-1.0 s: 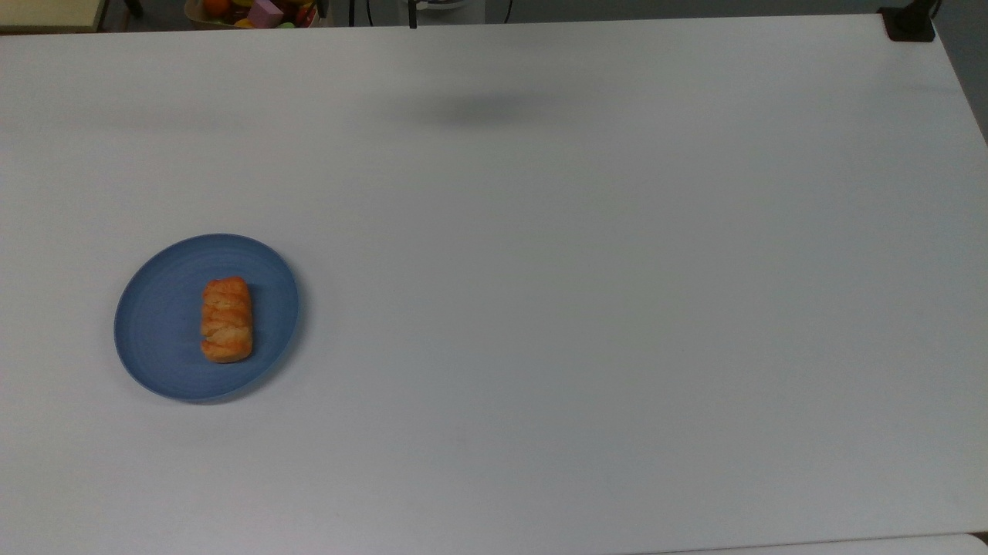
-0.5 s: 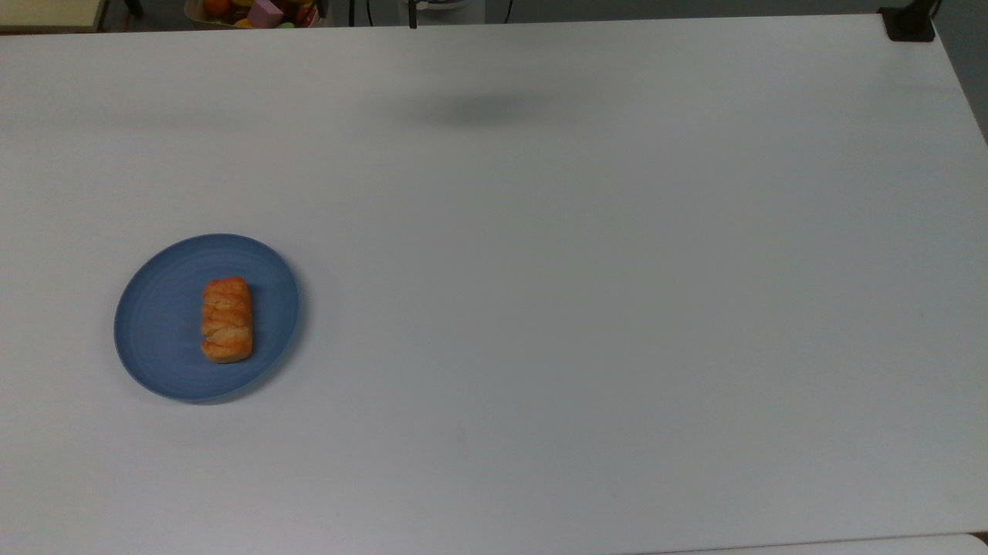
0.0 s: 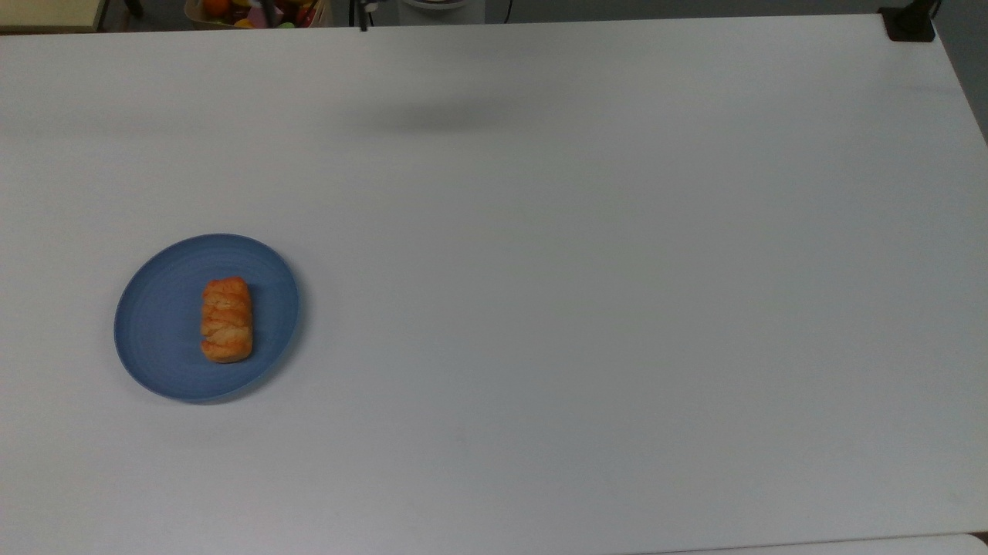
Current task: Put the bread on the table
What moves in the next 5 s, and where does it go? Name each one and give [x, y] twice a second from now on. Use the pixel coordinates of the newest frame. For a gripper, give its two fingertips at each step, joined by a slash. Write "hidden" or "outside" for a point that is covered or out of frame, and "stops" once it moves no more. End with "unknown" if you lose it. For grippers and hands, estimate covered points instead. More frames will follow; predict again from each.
golden bread pastry: [227, 319] [227, 319] [227, 319] [227, 319] [227, 319] [218, 320] [202, 319] [220, 289] [355, 285] [519, 288] [605, 306]
gripper: [274, 22]/[359, 27] [164, 105]/[249, 110] [139, 224]/[219, 233] [160, 282]/[234, 292] [184, 309]/[252, 319] [197, 320]/[245, 327] [200, 326]/[230, 331] [188, 278]/[222, 283] [347, 292]/[382, 294] [500, 294]/[533, 292] [595, 307]/[625, 307]

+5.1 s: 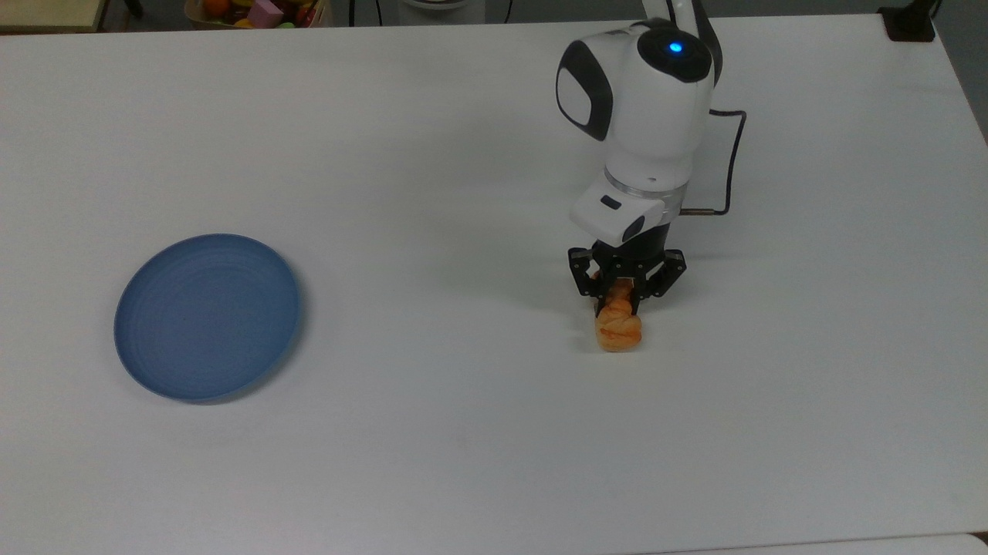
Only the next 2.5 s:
gripper: [601, 312]/[630, 313] [598, 318]/[652, 322] [592, 302]/[665, 308] [486, 201]/[566, 210] [356, 80]/[439, 87] [331, 14]/[413, 21]

